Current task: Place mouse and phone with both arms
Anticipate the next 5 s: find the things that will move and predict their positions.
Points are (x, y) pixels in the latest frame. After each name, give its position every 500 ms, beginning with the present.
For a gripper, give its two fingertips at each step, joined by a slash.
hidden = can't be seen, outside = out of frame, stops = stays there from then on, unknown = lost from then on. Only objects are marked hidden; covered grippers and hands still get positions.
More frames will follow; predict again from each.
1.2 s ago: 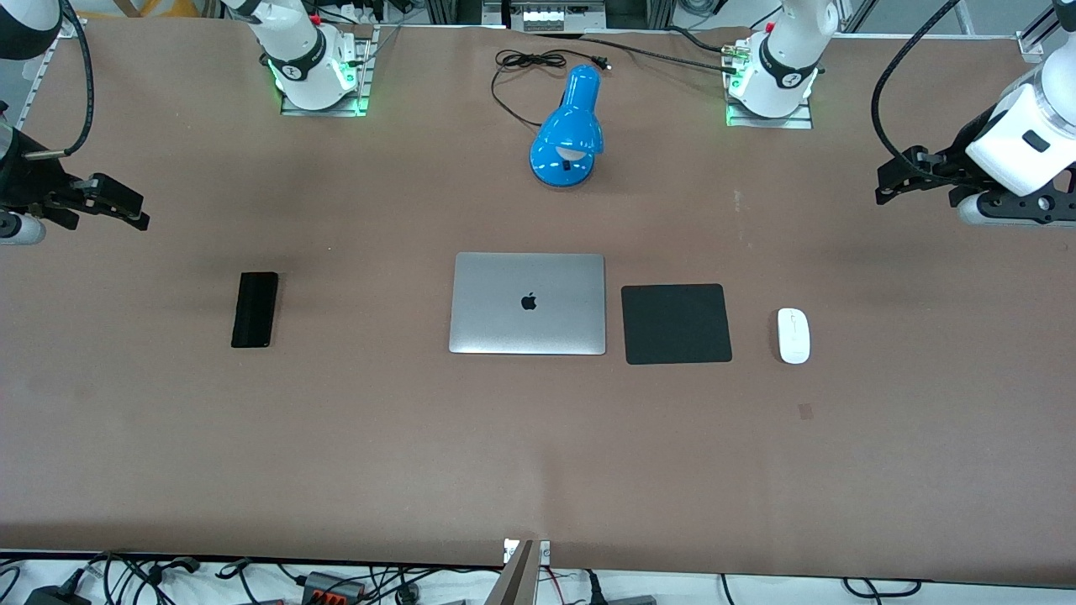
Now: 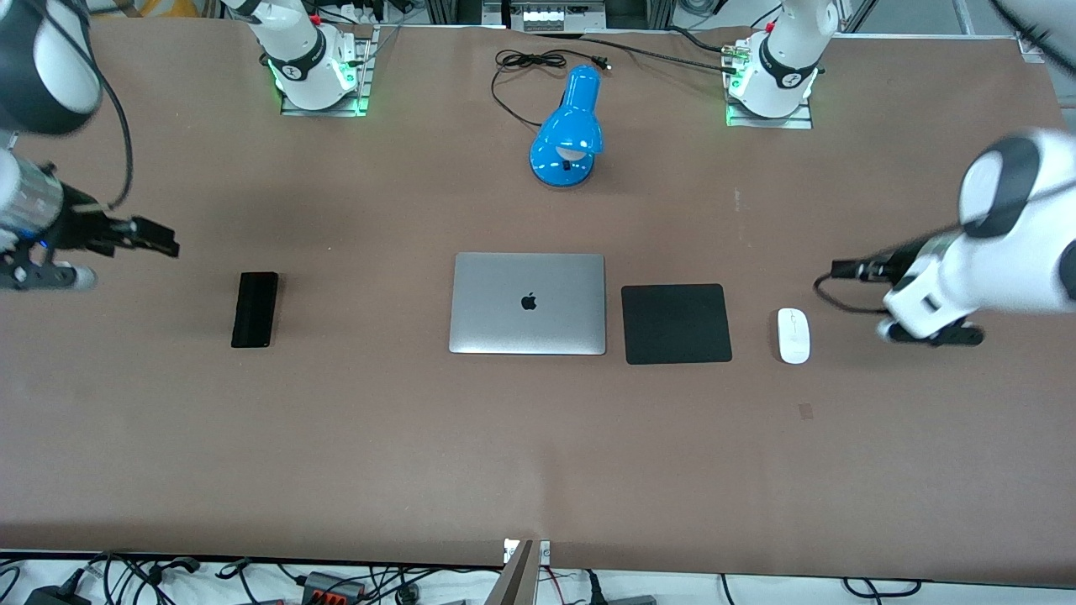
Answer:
black phone: (254, 309) (254, 309) (254, 309) (254, 309) (254, 309) (254, 309) (254, 309) (272, 312) (336, 314) (399, 307) (404, 306)
white computer mouse: (794, 334) (794, 334) (794, 334) (794, 334) (793, 334) (789, 336) (781, 340) (720, 326) (683, 320) stops
robot's left gripper: (833, 271)/(887, 274) (793, 317)/(839, 320) (781, 338)/(826, 343) (772, 326)/(815, 332) (767, 325)/(809, 330) (772, 328)/(799, 332) (768, 335)/(795, 340) (695, 316)/(724, 321) (669, 312)/(697, 315) (662, 314)/(690, 317) (669, 323)/(708, 325)
robot's right gripper: (116, 252)/(174, 253) (176, 301)/(225, 301) (215, 314)/(258, 315) (228, 304)/(269, 309) (231, 306)/(273, 309) (235, 305)/(276, 308) (241, 305)/(275, 308) (249, 310)/(284, 311) (328, 313)/(363, 311) (385, 303)/(420, 302) (388, 304)/(425, 303)

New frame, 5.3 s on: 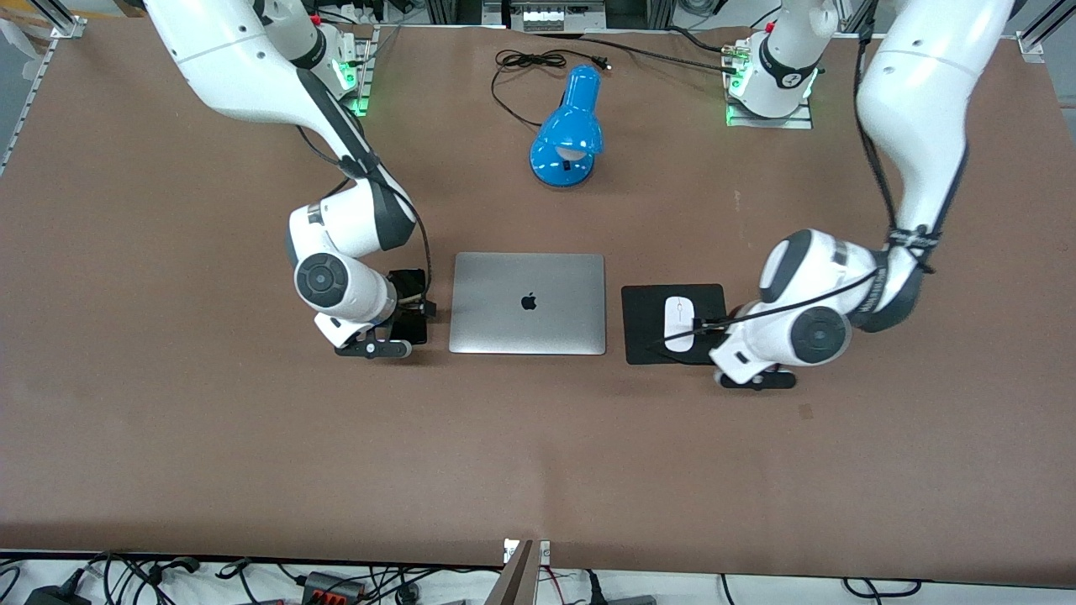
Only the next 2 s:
robot's left gripper: (699, 324)/(740, 325) (797, 318)/(850, 314) (876, 251)/(941, 241) (856, 221)/(921, 213) (866, 222)/(930, 213)
robot's right gripper: (382, 312)/(425, 313) (294, 311)/(349, 315) (159, 311)/(221, 320) (38, 298)/(106, 302) (63, 281)/(130, 282)

